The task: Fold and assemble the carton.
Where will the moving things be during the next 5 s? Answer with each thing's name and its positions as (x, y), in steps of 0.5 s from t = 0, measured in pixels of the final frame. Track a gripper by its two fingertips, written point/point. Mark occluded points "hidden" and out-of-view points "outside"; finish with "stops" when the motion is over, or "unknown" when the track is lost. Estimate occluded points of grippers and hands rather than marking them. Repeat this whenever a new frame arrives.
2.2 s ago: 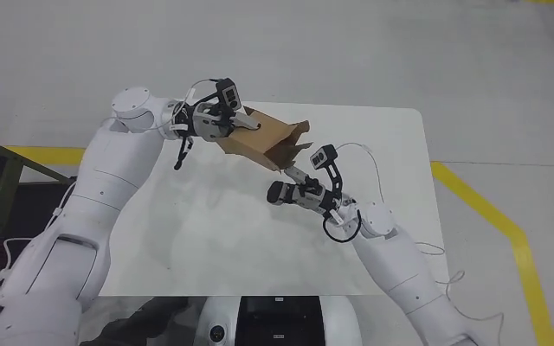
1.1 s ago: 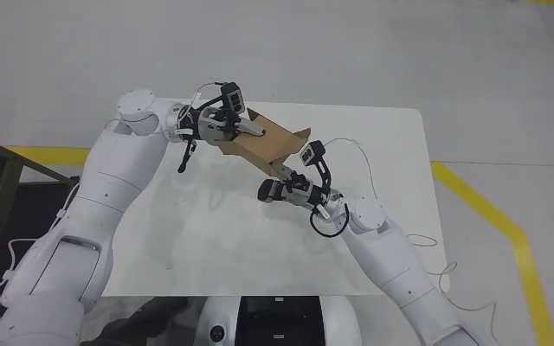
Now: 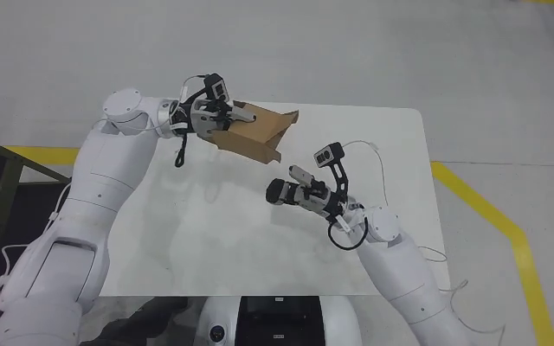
brown cardboard carton: (252, 132) (252, 140) (255, 160) (256, 161) (254, 159) stops
robot's left gripper: (257, 119)/(257, 119) (258, 128)/(258, 128) (259, 150)/(259, 149) (263, 150)/(263, 150) (259, 149)/(259, 148) (258, 153)/(258, 152) (257, 148)/(257, 147) stops
robot's right gripper: (293, 169)/(266, 187) (309, 179)/(267, 185) (315, 163)/(273, 172) (311, 165)/(268, 175) (356, 143)/(306, 150) (354, 128)/(305, 143) (331, 150)/(281, 168) (323, 148)/(275, 165) (317, 151)/(272, 162) (318, 154)/(271, 164) (318, 159)/(271, 167)

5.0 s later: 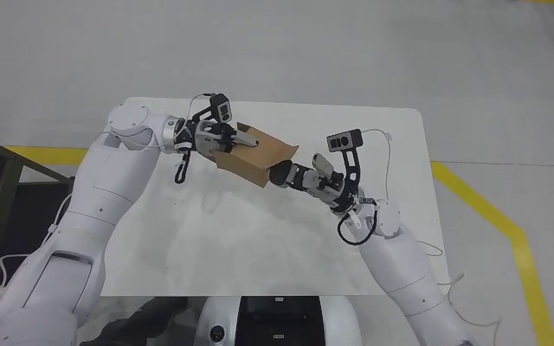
robot's right gripper: (318, 159)/(271, 167) (344, 148)/(292, 157) (317, 151)/(271, 165) (312, 152)/(268, 166) (353, 144)/(295, 152) (334, 139)/(287, 153) (325, 147)/(280, 160) (323, 150)/(277, 161) (307, 151)/(270, 164) (304, 150)/(266, 165) (301, 146)/(261, 162)

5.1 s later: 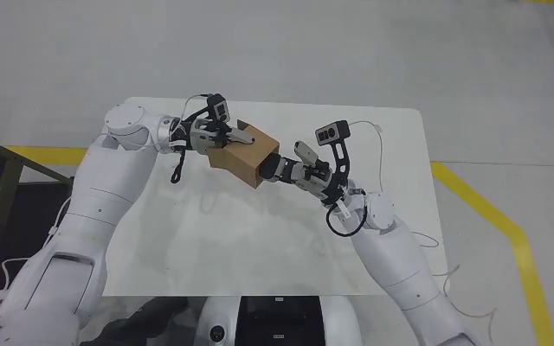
brown cardboard carton: (245, 154) (244, 152) (244, 148) (243, 159) (243, 167) (246, 172) (250, 177) (254, 182) stops
robot's left gripper: (255, 142)/(255, 141) (255, 140)/(255, 139) (253, 135)/(253, 134) (258, 161)/(259, 161) (258, 176)/(259, 176) (260, 180)/(277, 193) (253, 162)/(288, 181) (228, 126)/(251, 132) (195, 114)/(218, 111) (179, 114)/(202, 114) (179, 114)/(202, 114)
robot's right gripper: (300, 146)/(260, 161) (301, 145)/(261, 160) (318, 150)/(276, 161) (319, 154)/(288, 164) (328, 158)/(311, 163) (331, 158)/(315, 164) (338, 154)/(320, 159) (329, 157)/(314, 160) (276, 164)/(287, 153) (267, 161)/(286, 140) (263, 174)/(280, 139)

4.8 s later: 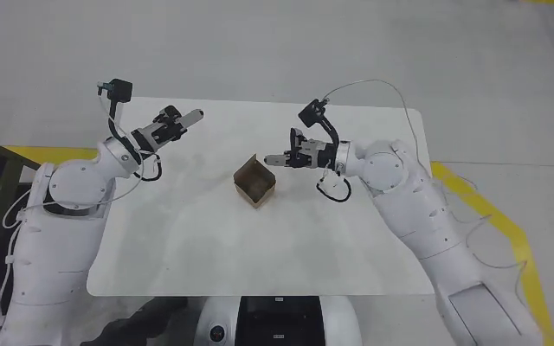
brown cardboard carton: (255, 183) (255, 183) (250, 175) (244, 166) (238, 157) (250, 147) (253, 140) (268, 128) (283, 120) (280, 127) (281, 130)
robot's left gripper: (179, 114)/(202, 114) (179, 114)/(202, 114) (179, 114)/(202, 114) (179, 114)/(202, 114) (179, 114)/(202, 114) (179, 115)/(205, 116) (183, 115)/(211, 122) (187, 117)/(215, 137) (217, 132)/(244, 176) (221, 129)/(248, 178) (221, 131)/(249, 180)
robot's right gripper: (266, 163)/(287, 139) (260, 183)/(267, 141) (246, 184)/(252, 143) (245, 167)/(245, 165) (253, 140)/(253, 140) (280, 129)/(280, 129) (283, 130)/(283, 130) (299, 120)/(299, 120) (313, 124)/(313, 124) (310, 129)/(310, 129) (308, 134)/(308, 134)

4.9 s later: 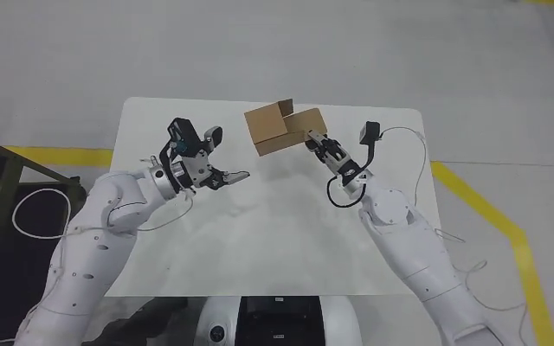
brown cardboard carton: (280, 128) (283, 138) (279, 145) (277, 148) (275, 149) (273, 150) (273, 149) (273, 147) (271, 149) (273, 151) (270, 155)
robot's left gripper: (221, 129)/(249, 178) (230, 139)/(254, 189) (239, 137)/(261, 187) (244, 139)/(265, 188) (249, 145)/(265, 182) (246, 144)/(263, 186) (243, 141)/(260, 186) (244, 139)/(262, 186) (245, 140)/(263, 185) (250, 147)/(263, 179) (247, 152)/(259, 183)
robot's right gripper: (310, 131)/(310, 132) (311, 143)/(311, 143) (308, 151)/(308, 151) (305, 152)/(305, 153) (301, 154)/(300, 154) (300, 154)/(300, 154) (300, 152)/(300, 153) (301, 152)/(301, 152) (299, 152)/(299, 153) (299, 152)/(298, 153) (349, 136)/(327, 155)

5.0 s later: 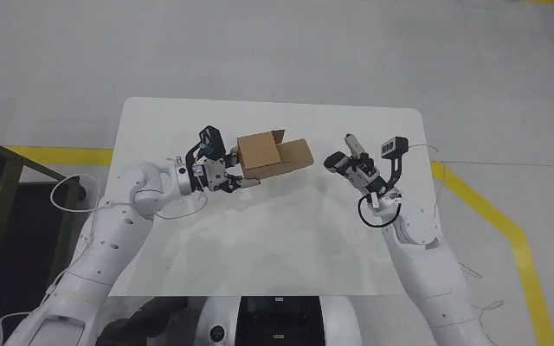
brown cardboard carton: (270, 155) (274, 166) (278, 175) (283, 180) (288, 186) (292, 189) (291, 189) (290, 189) (287, 191) (291, 188) (287, 182)
robot's left gripper: (247, 152)/(259, 183) (252, 159)/(261, 192) (257, 168)/(263, 203) (262, 174)/(267, 210) (269, 178)/(273, 214) (273, 180)/(276, 217) (273, 180)/(276, 217) (273, 180)/(276, 216) (272, 180)/(275, 217) (271, 180)/(275, 216) (267, 175)/(271, 210)
robot's right gripper: (349, 136)/(327, 155) (321, 158)/(313, 164) (310, 166)/(310, 166) (288, 184)/(288, 184) (281, 189)/(281, 189) (274, 188)/(274, 188) (268, 191)/(268, 191) (265, 189)/(265, 189) (260, 195)/(260, 195) (265, 188)/(265, 188) (293, 175)/(292, 176)

